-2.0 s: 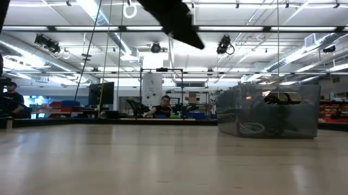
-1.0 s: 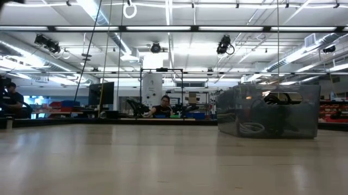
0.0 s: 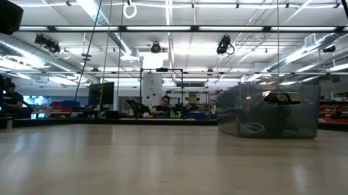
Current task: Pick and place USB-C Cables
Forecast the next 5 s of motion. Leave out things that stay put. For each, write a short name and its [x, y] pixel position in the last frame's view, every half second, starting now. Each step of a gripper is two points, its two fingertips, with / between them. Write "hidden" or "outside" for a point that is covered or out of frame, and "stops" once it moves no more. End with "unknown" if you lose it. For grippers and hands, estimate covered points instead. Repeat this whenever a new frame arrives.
robot's left gripper: outside outside outside outside [114, 44]/[115, 44] outside outside outside outside outside outside

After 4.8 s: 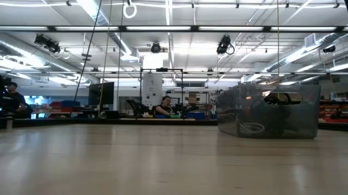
white bundled USB-C cable: hidden hidden [213, 47] [222, 68] [204, 47] [195, 33] [203, 24] [234, 41] [257, 82] [250, 80] [249, 89]
robot's left gripper: outside outside outside [116, 0]/outside [115, 2]/outside [115, 4]/outside [116, 6]/outside [107, 6]/outside stops
robot's right gripper: outside outside [216, 19]/[217, 19] [232, 57]/[233, 57] [212, 28]/[213, 28] [214, 29]/[214, 29] outside [241, 27]/[240, 28] [261, 66]/[260, 65] [260, 61]/[260, 60] [254, 69]/[254, 65]

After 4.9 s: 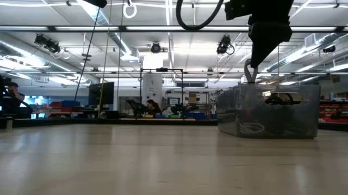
white bundled USB-C cable: [250, 87] [249, 96] [248, 106] [247, 115] [247, 115] [247, 115] [247, 115] [237, 115] [227, 115] stops
translucent grey bin of cables: [268, 111] [268, 111] [268, 111] [268, 111] [268, 111] [268, 111] [268, 111] [260, 111] [253, 110] [253, 110] [250, 109]
robot's left gripper: [106, 6]/outside [106, 7]/outside [106, 7]/outside [105, 6]/outside [121, 12]/[117, 8] [105, 11]/[97, 3] [89, 5]/outside [83, 3]/outside [83, 3]/outside [83, 3]/outside [78, 0]/outside
robot's right gripper: [253, 68]/[253, 65] [264, 73]/[259, 75] [272, 74]/[270, 70] [293, 72]/[291, 72] [270, 65]/[259, 61] [241, 73]/[228, 69] [236, 83]/[223, 80] [227, 100]/[215, 96] [208, 94]/[205, 92] [210, 95]/[205, 93] [207, 99]/[205, 98]

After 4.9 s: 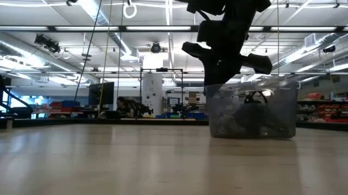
translucent grey bin of cables: [252, 109] [243, 106] [234, 105] [219, 112] [205, 112] [195, 112] [192, 112] [190, 112] stops
robot's right gripper: [209, 98]/[206, 97] [204, 99]/[204, 99] [205, 97]/[204, 97] [202, 92]/[202, 92] [192, 91]/[192, 91] [187, 97]/[187, 97] [185, 99]/[185, 99] [186, 98]/[186, 98] [186, 98]/[186, 98] stops

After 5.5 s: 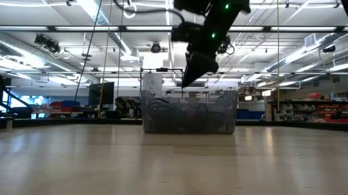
robot's left gripper: outside outside outside outside outside outside [94, 10]/[94, 10] [90, 16]/[90, 16] [79, 21]/[79, 21] [67, 17]/[67, 17] [65, 7]/[65, 7]
robot's right gripper: [182, 87]/[182, 84] [164, 14]/[165, 16] [177, 2]/[178, 6] [202, 19]/[202, 21] outside outside [234, 16]/[232, 20] [258, 24]/[257, 25] [265, 22]/[265, 23] [273, 20]/[273, 20] [275, 15]/[275, 15]

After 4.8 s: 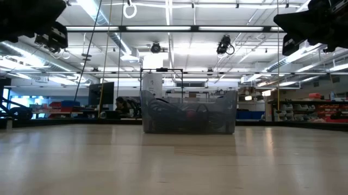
robot's left gripper: [63, 4]/[63, 4] [76, 21]/[76, 21] [80, 27]/[80, 26] [83, 28]/[83, 28] [83, 37]/[83, 37] [82, 38]/[82, 38] [89, 46]/[88, 46] stops
robot's right gripper: [275, 18]/[274, 18] [276, 15]/[276, 16] [278, 17]/[278, 18] [276, 22]/[276, 22] [276, 26]/[275, 26] [275, 31]/[275, 31] stops

